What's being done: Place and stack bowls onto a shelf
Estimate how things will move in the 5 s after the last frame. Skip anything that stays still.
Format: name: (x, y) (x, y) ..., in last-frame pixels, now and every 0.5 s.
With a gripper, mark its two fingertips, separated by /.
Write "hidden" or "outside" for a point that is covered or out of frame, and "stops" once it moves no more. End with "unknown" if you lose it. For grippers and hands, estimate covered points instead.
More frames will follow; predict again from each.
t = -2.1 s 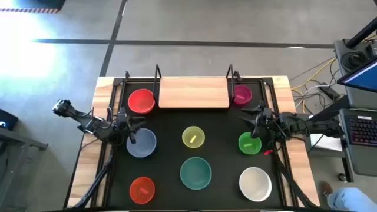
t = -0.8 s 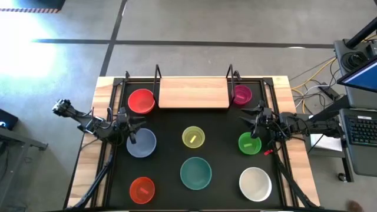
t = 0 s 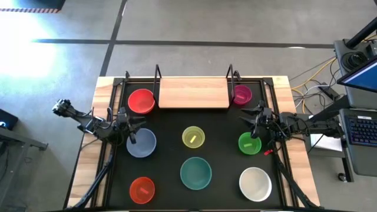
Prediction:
right gripper: (241, 110)/(239, 117) (241, 110)/(239, 117) (241, 110)/(239, 117) (241, 110)/(239, 117) (241, 110)/(239, 117) (242, 108)/(240, 114) (249, 101)/(247, 106) (254, 96)/(251, 102) (257, 92)/(252, 98) (258, 86)/(254, 93) (251, 86)/(249, 94)

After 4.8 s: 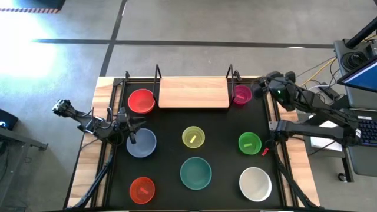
pink bowl: (242, 94) (242, 94) (242, 94) (242, 94) (241, 94) (240, 94) (240, 94) (245, 91) (250, 88) (255, 80) (244, 73)
right gripper: (254, 85)/(252, 93) (248, 89)/(245, 96) (241, 89)/(241, 96) (236, 90)/(240, 96) (234, 92)/(237, 97) (234, 94)/(236, 97) (236, 94)/(237, 96) (239, 91)/(241, 93) (243, 88)/(245, 90) (248, 82)/(250, 84) (239, 79)/(240, 81)

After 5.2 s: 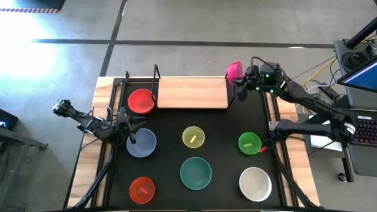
pink bowl: (236, 73) (221, 82) (216, 87) (210, 91) (204, 95) (207, 90) (211, 89) stops
right gripper: (232, 80)/(233, 82) (219, 90)/(220, 92) (215, 94)/(216, 96) (211, 98)/(212, 100) (206, 101)/(208, 103) (206, 97)/(208, 99) (209, 96)/(211, 98) (207, 98)/(211, 100) (202, 105)/(206, 107) (196, 113)/(201, 115) (191, 122)/(197, 124)

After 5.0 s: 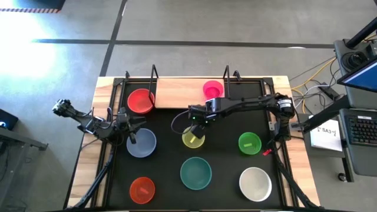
yellow bowl: (193, 137) (193, 137) (193, 138) (193, 131) (200, 115) (207, 103) (211, 93) (214, 88) stops
right gripper: (191, 122)/(197, 124) (190, 129)/(194, 133) (191, 130)/(193, 132) (191, 122)/(193, 124) (199, 105)/(202, 107) (208, 93)/(210, 94) (213, 84)/(216, 86) (216, 80)/(219, 81) (215, 81)/(219, 83) (212, 85)/(217, 86) (209, 88)/(214, 90)

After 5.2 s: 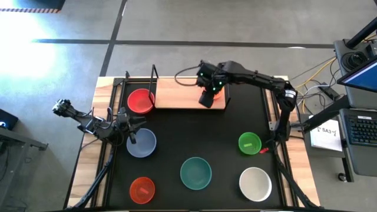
green bowl: (250, 143) (250, 143) (250, 143) (250, 143) (248, 142) (245, 141) (220, 131) (208, 105) (213, 91) (216, 83) (216, 84)
right gripper: (207, 90)/(213, 91) (217, 111)/(223, 113) (231, 135)/(234, 140) (239, 142)/(242, 148) (239, 144)/(241, 148) (237, 145)/(238, 147) (215, 137)/(217, 139) (204, 111)/(206, 113) (208, 98)/(210, 100) (211, 90)/(213, 92) (211, 91)/(213, 93)

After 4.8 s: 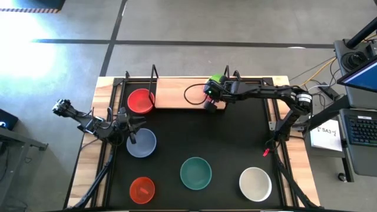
left gripper: (145, 117)/(146, 122) (145, 117)/(146, 122) (145, 117)/(146, 122) (145, 117)/(146, 122) (145, 117)/(146, 121) (144, 114)/(146, 118) (153, 125)/(153, 130) (153, 138)/(152, 142) (149, 164)/(145, 167) (146, 189)/(140, 193) (143, 186)/(137, 191)
right gripper: (211, 91)/(213, 92) (210, 92)/(211, 94) (209, 92)/(214, 95) (208, 104)/(214, 107) (212, 125)/(217, 128) (218, 138)/(223, 142) (220, 141)/(225, 145) stops

